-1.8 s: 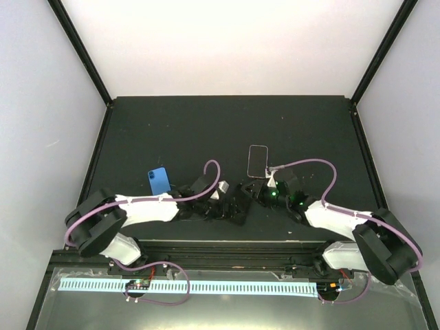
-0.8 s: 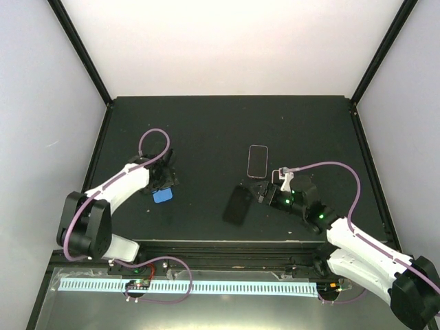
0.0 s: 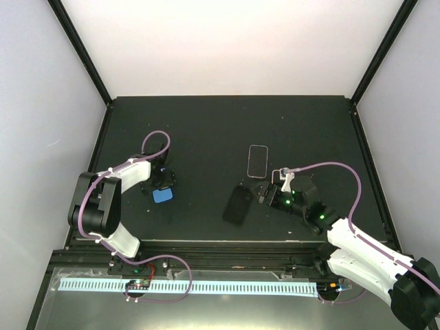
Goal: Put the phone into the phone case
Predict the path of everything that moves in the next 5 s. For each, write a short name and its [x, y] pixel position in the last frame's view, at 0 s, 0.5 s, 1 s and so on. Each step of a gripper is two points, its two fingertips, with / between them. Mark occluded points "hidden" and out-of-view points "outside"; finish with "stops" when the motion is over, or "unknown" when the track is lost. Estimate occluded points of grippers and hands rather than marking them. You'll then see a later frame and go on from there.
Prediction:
blue phone: [160, 185] [161, 184] [179, 190] [199, 193] [210, 194] [214, 194] [223, 196] [240, 200] [240, 202] [232, 194] [239, 194]
left gripper: [153, 190]/[174, 184] [153, 190]/[172, 184] [181, 193]/[188, 187] [207, 195]/[206, 189] [217, 195]/[215, 189] [221, 195]/[219, 190] [224, 194]/[222, 188] [218, 197]/[217, 190] [220, 207]/[218, 200] [223, 209]/[221, 202] [230, 211]/[228, 205]
right gripper: [250, 192]/[254, 185] [250, 192]/[254, 185] [246, 197]/[248, 190] [238, 203]/[239, 196] [229, 206]/[230, 200] [225, 206]/[226, 201] [228, 208]/[227, 204] [244, 212]/[244, 208] [244, 211]/[244, 207] [236, 204]/[237, 200] [239, 201]/[241, 199]

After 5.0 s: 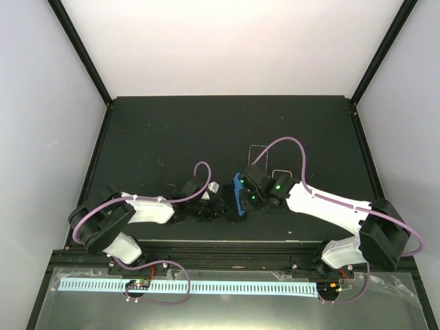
blue phone: [239, 194] [243, 196] [245, 197] [243, 197] [237, 198] [233, 200] stops
left gripper: [230, 211]/[228, 205] [226, 208]/[225, 203] [225, 206]/[225, 202] [225, 207]/[225, 202] [225, 208]/[224, 203] [221, 207]/[220, 202] [222, 202]/[220, 196] [221, 200]/[220, 194] [222, 198]/[222, 192] [228, 197]/[228, 191] [224, 201]/[224, 195]
right gripper: [239, 201]/[241, 199] [241, 204]/[245, 203] [243, 206]/[246, 205] [240, 208]/[244, 206] [234, 210]/[238, 209] [231, 208]/[235, 207] [232, 205]/[234, 201] [239, 200]/[239, 194] [242, 198]/[241, 192] [241, 197]/[241, 192] [240, 200]/[240, 195]

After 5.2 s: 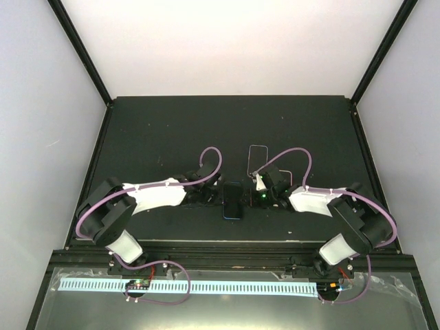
blue phone: [233, 201] [232, 201] [229, 200] [224, 198] [223, 198] [220, 198] [220, 194] [220, 200] [220, 200] [219, 195] [218, 185]
black phone case: [233, 201] [232, 201] [229, 200] [224, 199] [223, 199] [220, 199] [220, 195] [220, 200] [220, 200] [219, 195] [218, 185]
left gripper: [223, 203]/[223, 197] [221, 206]/[221, 200] [218, 206]/[218, 200] [217, 205]/[216, 200] [217, 203]/[216, 198] [215, 201]/[213, 197] [209, 188]/[210, 185] [206, 187]/[207, 184] [204, 187]/[206, 184] [204, 186]/[206, 184] [206, 191]/[207, 188]
right gripper: [240, 201]/[240, 197] [237, 201]/[237, 197] [234, 198]/[234, 194] [231, 196]/[231, 192] [227, 200]/[227, 196] [226, 203]/[226, 199] [227, 200]/[225, 198] [227, 205]/[226, 203] [227, 206]/[226, 203] [226, 202]/[225, 199] [224, 193]/[222, 189]

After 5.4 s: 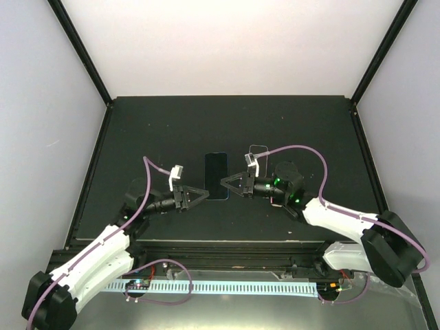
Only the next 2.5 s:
blue phone: [217, 176] [217, 177] [222, 194] [223, 199] stops
black phone case: [217, 176] [217, 177] [222, 194] [223, 199] stops
left gripper: [208, 195]/[209, 192] [207, 195]/[208, 192] [200, 195]/[199, 190] [198, 196]/[197, 190] [194, 188]/[195, 183] [189, 182]/[191, 176]
right gripper: [221, 184]/[220, 181] [222, 185]/[221, 181] [228, 199]/[227, 195] [228, 203]/[227, 197] [232, 191]/[233, 184] [246, 181]/[245, 173]

